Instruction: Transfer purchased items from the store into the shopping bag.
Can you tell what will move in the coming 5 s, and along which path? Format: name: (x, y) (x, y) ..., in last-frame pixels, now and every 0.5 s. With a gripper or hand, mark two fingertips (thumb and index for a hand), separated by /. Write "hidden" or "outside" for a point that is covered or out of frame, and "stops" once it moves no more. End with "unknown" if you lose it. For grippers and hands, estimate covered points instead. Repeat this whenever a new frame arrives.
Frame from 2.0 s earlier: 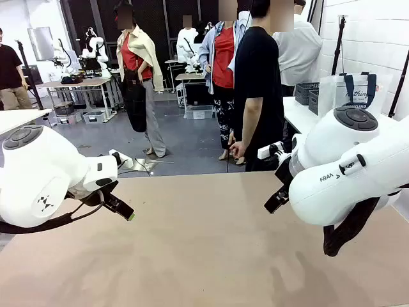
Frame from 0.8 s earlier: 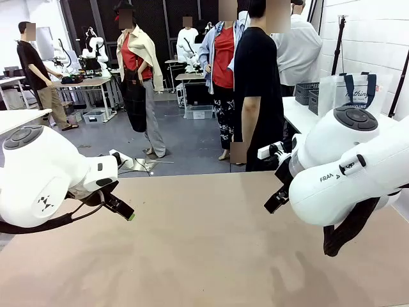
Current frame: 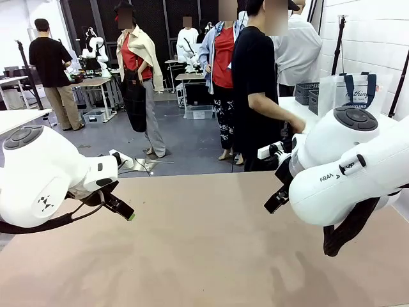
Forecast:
translucent shopping bag with navy handles: (353, 98) (353, 98) (350, 98) (316, 102) (288, 103) (255, 115) (231, 141) (213, 174) (210, 185) (206, 189) (206, 189)
hand on the left: (304, 125)/(302, 132) (324, 100)/(322, 106) (321, 97)/(320, 103) (289, 92)/(295, 104) (256, 97)/(262, 108) (229, 105)/(232, 117) (212, 117)/(212, 129) (199, 138)/(198, 151) (192, 150)/(191, 164) (190, 155)/(190, 168) (195, 137)/(192, 146)
hand on the right: outside outside outside (281, 110)/(282, 120) outside outside (239, 150)/(247, 174) (233, 169)/(238, 193) (230, 182)/(235, 202) (233, 166)/(239, 206) (268, 159)/(272, 172)

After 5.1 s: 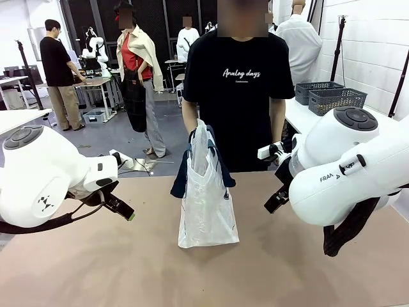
dark gray plastic basket: (337, 102) (337, 102) (337, 102) (337, 102) (337, 102) (337, 102) (336, 102) (333, 100) (325, 98) (326, 100) (326, 114)
hand on the left: (196, 133)/(193, 141) (197, 136)/(194, 145) (201, 141)/(198, 149) (220, 162)/(216, 170) (237, 164)/(238, 169) (253, 165)/(259, 169) (267, 163)/(275, 166) (283, 141)/(284, 145) (302, 100)/(305, 109) (303, 101)/(313, 107) (298, 108)/(306, 116)
hand on the right: (275, 157)/(279, 166) (274, 157)/(277, 166) (268, 147)/(269, 156) (258, 123)/(256, 131) (280, 111)/(278, 122) (303, 100)/(300, 113) (316, 93)/(313, 107) (312, 92)/(310, 103) (299, 87)/(300, 97) (296, 90)/(299, 98) (296, 99)/(301, 108)
robot's left gripper: (131, 218)/(111, 206) (131, 218)/(111, 206) (131, 218)/(111, 206) (132, 218)/(112, 205) (145, 202)/(125, 194) (145, 169)/(126, 164) (153, 156)/(133, 152) (163, 157)/(140, 156) (176, 147)/(152, 150) (186, 151)/(161, 155) (194, 154)/(169, 158)
robot's right gripper: (289, 195)/(268, 211) (289, 195)/(268, 211) (289, 195)/(268, 211) (289, 195)/(268, 211) (278, 183)/(254, 194) (268, 140)/(241, 148) (253, 127)/(227, 134) (251, 135)/(223, 140) (238, 130)/(209, 132) (232, 130)/(203, 131) (230, 138)/(201, 139)

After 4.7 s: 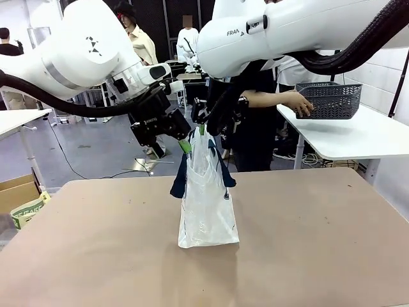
dark gray plastic basket: (328, 102) (325, 122) (322, 142) (319, 162) (326, 180) (330, 193) (332, 197) stops
brown notebook: hidden hidden hidden (308, 164) (311, 181) (314, 193) (317, 190) (320, 178) (323, 166) (299, 148) (279, 133)
yellow tape measure: hidden hidden hidden (310, 155) (317, 170) (320, 179) (316, 182) (310, 180) (303, 179) (297, 186) (294, 189)
small orange and white packet: hidden hidden hidden (322, 169) (331, 192) (336, 211) (338, 218) stops
small red tool: hidden hidden hidden hidden (311, 210) (313, 220) (314, 226) stops
hand on the left: (303, 102)/(313, 108) (295, 113)/(302, 122) (287, 123)/(291, 135) (279, 133)/(279, 148) (283, 145)/(282, 163) (284, 156)/(283, 175) (279, 151)/(279, 168) (270, 138)/(272, 150) (261, 125)/(265, 132) (266, 125)/(271, 133) (261, 122)/(265, 131)
hand on the right: (297, 91)/(300, 100) (296, 104)/(302, 113) (294, 116)/(303, 127) (293, 129)/(305, 141) (299, 140)/(313, 153) (301, 149)/(314, 162) (306, 151)/(319, 160) (314, 149)/(327, 153) (323, 147)/(335, 145) (304, 132)/(310, 138) (311, 171)/(318, 183)
robot's left gripper: (189, 153)/(164, 157) (198, 155)/(173, 160) (201, 160)/(176, 165) (199, 163)/(178, 167) (190, 162)/(181, 164) (169, 162)/(168, 162) (161, 166)/(161, 166) (163, 163)/(162, 163) (167, 167)/(167, 167) stops
robot's right gripper: (231, 133)/(202, 134) (231, 140)/(202, 141) (232, 147)/(203, 148) (230, 151)/(207, 152) (220, 155)/(212, 155) (233, 152)/(232, 152) (251, 156)/(251, 157) (254, 156)/(254, 156) stops

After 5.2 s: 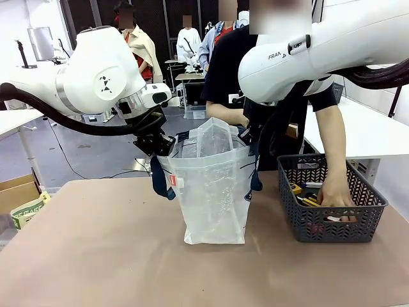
brown notebook: (272, 128) (272, 130) (257, 122) (220, 88) (210, 97) (212, 120) (215, 142) (216, 178) (216, 211) stops
yellow-handled tool: (316, 205) (332, 193) (339, 141) (325, 133) (307, 127) (306, 126) (305, 126) (305, 125) hidden (202, 145) (211, 227)
small orange and white packet: (339, 218) (338, 203) (330, 146) (317, 139) (299, 134) (298, 134) (297, 133) (296, 133) hidden (213, 148) (220, 225)
hand on the left: (256, 120)/(259, 129) (257, 123)/(260, 131) (243, 115)/(235, 123) (208, 77)/(194, 78) (205, 77)/(195, 78) (204, 105)/(194, 107) (204, 132)/(192, 136) (204, 131)/(195, 134) (203, 106)/(198, 111) (196, 113)/(192, 123) (237, 114)/(243, 122)
hand on the right: (320, 200)/(330, 216) (328, 196)/(340, 209) (331, 138)/(341, 150) (322, 130)/(326, 142) (302, 123)/(306, 136) (301, 123)/(305, 135) (300, 122)/(303, 134) (299, 122)/(302, 134) outside (201, 139)/(206, 148) outside

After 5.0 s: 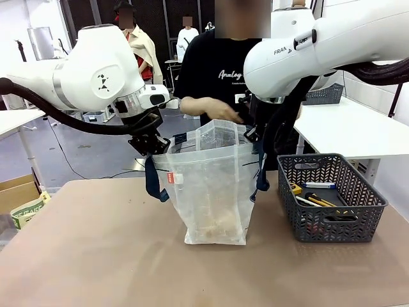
yellow and black utility knife: (323, 203) (323, 203) hidden hidden hidden (310, 138) (246, 133) (207, 153) (206, 212) (206, 225) (206, 225)
white pen: (310, 203) (310, 203) hidden hidden hidden (310, 125) (263, 107) (228, 105) (212, 128) hidden hidden
black pen: (342, 201) hidden (344, 200) (339, 182) (330, 153) (321, 123) (270, 107) (233, 102) (215, 116) hidden hidden
small red tool: (315, 228) (315, 228) (315, 228) (320, 226) (329, 223) (338, 219) stops
hand on the left: (237, 114)/(243, 122) (295, 186)/(304, 187) (308, 196)/(306, 202) (312, 185)/(308, 193) (310, 160)/(310, 168) (309, 135)/(312, 143) (252, 125)/(248, 138) (214, 114)/(208, 124) (202, 102)/(207, 94) (211, 101)/(215, 107) (248, 115)/(251, 124)
hand on the right: outside (320, 202)/(330, 214) (319, 200)/(326, 209) (319, 182)/(322, 191) (318, 155)/(318, 166) (318, 127)/(314, 141) (268, 105)/(267, 117) (231, 101)/(234, 111) (211, 122)/(218, 133) (208, 129)/(216, 141) (285, 139)/(291, 151)

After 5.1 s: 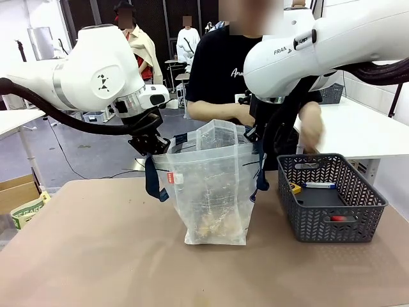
yellow tape measure: (294, 189) (294, 189) hidden hidden hidden hidden hidden (212, 114) (217, 189) (218, 211) (217, 216)
white marker with blue cap: (319, 185) (320, 188) (328, 194) (337, 200) (342, 204) (344, 200) hidden (235, 97) (214, 105) (210, 138) (212, 176)
small red tool: (338, 219) (338, 219) (338, 219) (337, 219) (335, 219) (331, 216) (262, 133) (221, 127) (220, 210) (222, 230) (222, 230)
dark pen with red ends: hidden hidden hidden hidden hidden hidden hidden (226, 98) (214, 110) (216, 145) (222, 185)
hand on the left: (257, 118)/(259, 127) (305, 172)/(300, 183) (307, 192)/(301, 199) (313, 199)/(307, 207) (324, 206)/(319, 215) (328, 203)/(322, 213) (260, 129)/(256, 139) (221, 116)/(213, 125) (208, 111)/(198, 119) (211, 115)/(202, 125) (216, 122)/(210, 133)
hand on the right: (304, 141)/(310, 153) (316, 182)/(322, 192) (323, 192)/(334, 200) (335, 203)/(350, 209) (334, 208)/(347, 214) (337, 203)/(348, 207) (305, 135)/(308, 142) (241, 98)/(243, 108) (214, 102)/(217, 114) outside outside

